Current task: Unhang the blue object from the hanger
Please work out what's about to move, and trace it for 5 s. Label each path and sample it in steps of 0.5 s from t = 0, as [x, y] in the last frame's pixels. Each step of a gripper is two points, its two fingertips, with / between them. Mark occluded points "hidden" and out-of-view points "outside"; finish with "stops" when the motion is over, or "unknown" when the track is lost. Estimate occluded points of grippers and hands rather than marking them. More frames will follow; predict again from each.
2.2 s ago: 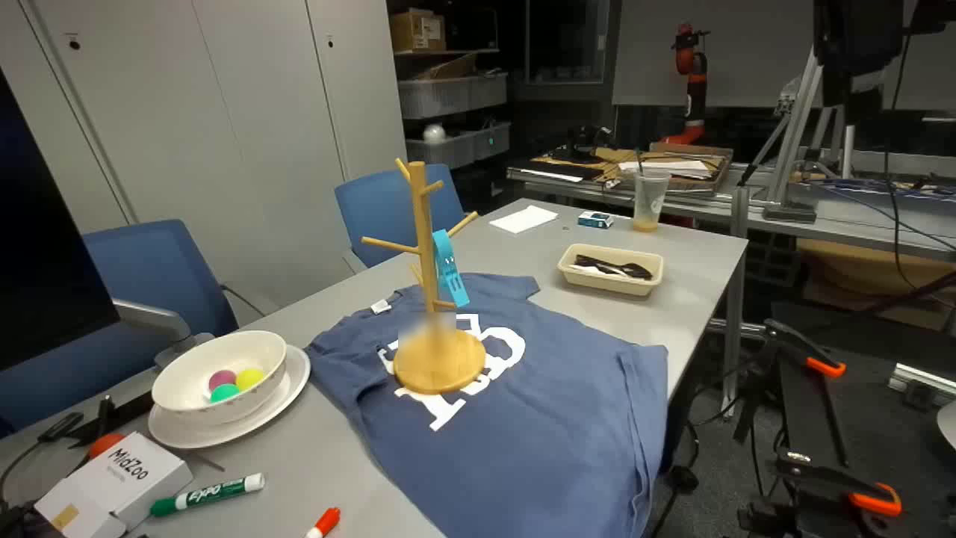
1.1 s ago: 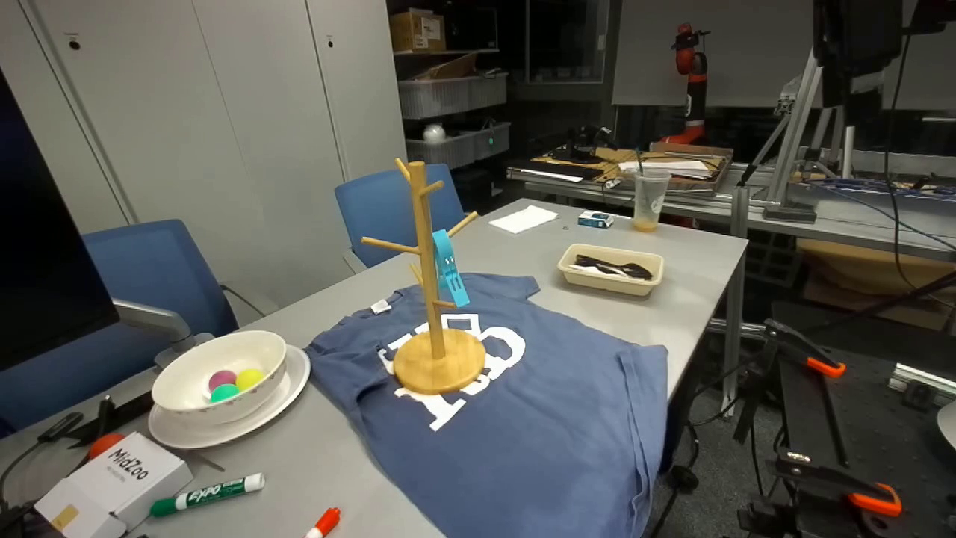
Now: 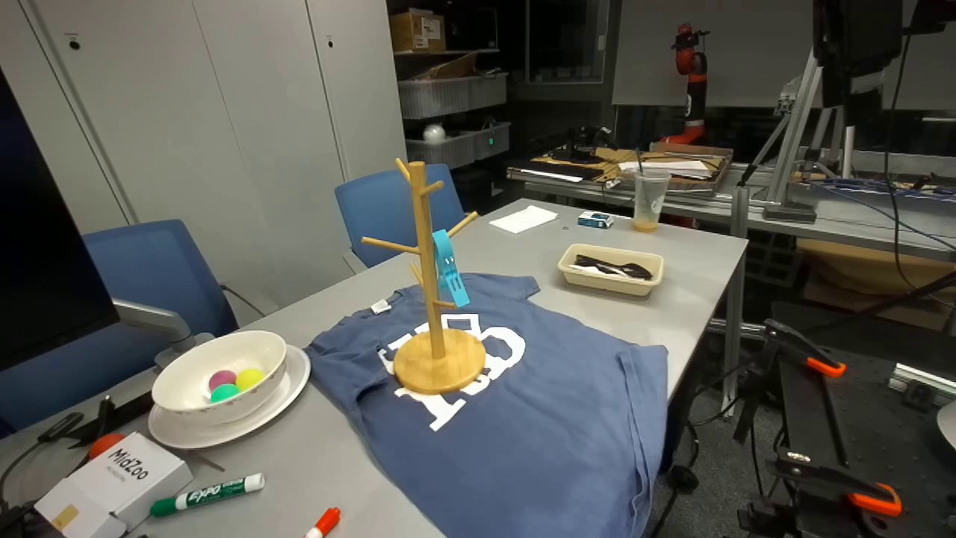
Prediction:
gripper: [839, 104]/[861, 120] [839, 104]/[861, 120] [839, 104]/[861, 120] [836, 104]/[858, 121] [793, 113]/[805, 128] [655, 128]/[645, 143] [645, 134]/[631, 152] [617, 213]/[589, 243] [590, 249]/[556, 281] [586, 260]/[551, 292] [549, 283]/[510, 312]

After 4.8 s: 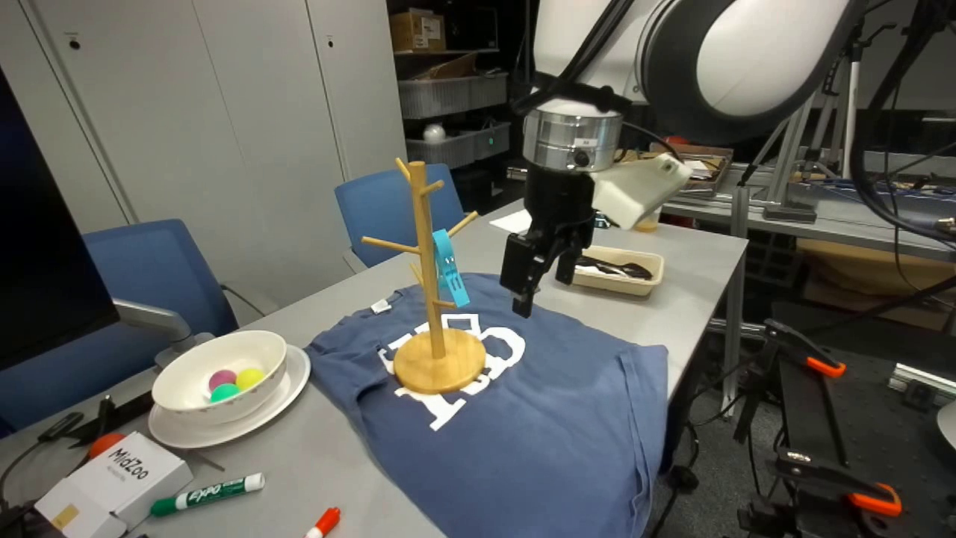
gripper: [563, 281]/[525, 311] [534, 273]/[495, 299] [515, 262]/[476, 288] [516, 264]/[478, 289] [512, 278]/[473, 304] [496, 277]/[456, 304] [492, 270]/[452, 296] [495, 264]/[455, 290] [493, 270]/[453, 297] stops

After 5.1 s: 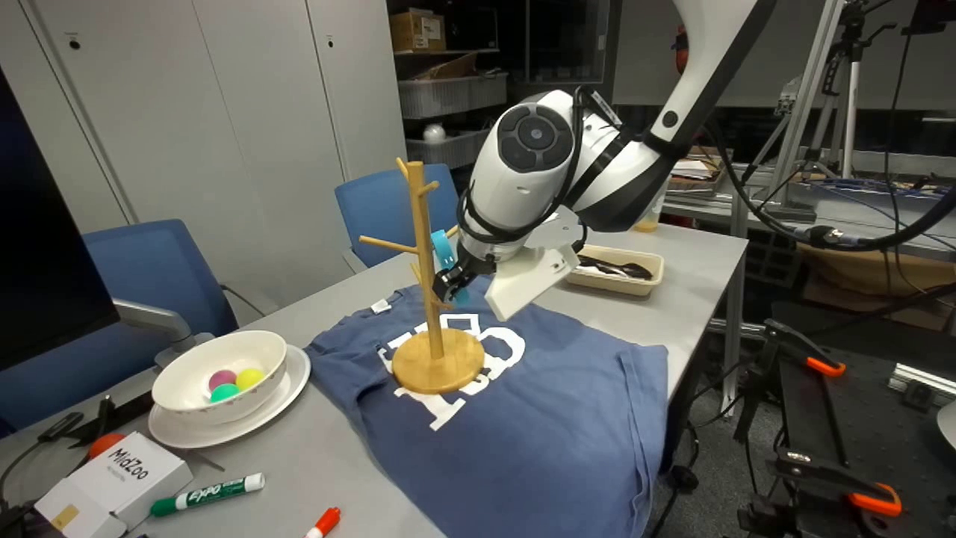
blue plastic clip: [448, 269] [459, 261] [460, 259] [460, 249] [476, 241] [496, 229] [512, 218] [541, 229] [569, 239] [579, 302] [589, 365]
gripper: [486, 269]/[450, 293] [475, 276]/[463, 285] [474, 276]/[463, 283] [471, 269]/[461, 276] [489, 261]/[478, 268] [507, 250]/[497, 257] [522, 239]/[511, 246] [547, 226]/[536, 232] [576, 261]/[566, 268] [588, 326]/[579, 331] [606, 400]/[598, 407]

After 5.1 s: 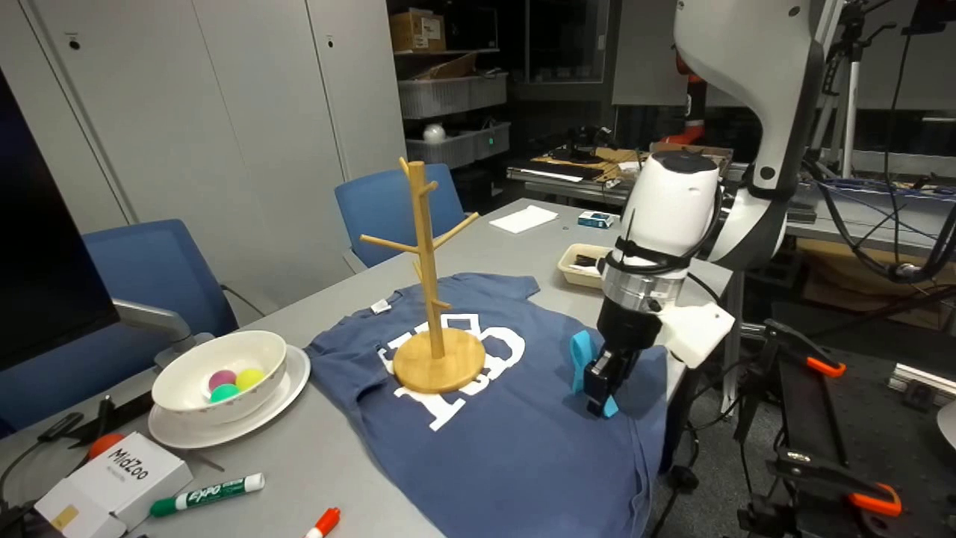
blue plastic clip: [590, 374] [554, 349] [527, 331] [524, 345] stops
gripper: [603, 404]/[596, 411] [562, 380]/[554, 386] [535, 349]/[526, 355] [541, 332]/[517, 349] [551, 318]/[520, 342] [574, 298]/[548, 326] [568, 258]/[544, 287] [563, 220]/[538, 247] [573, 195]/[548, 220] stops

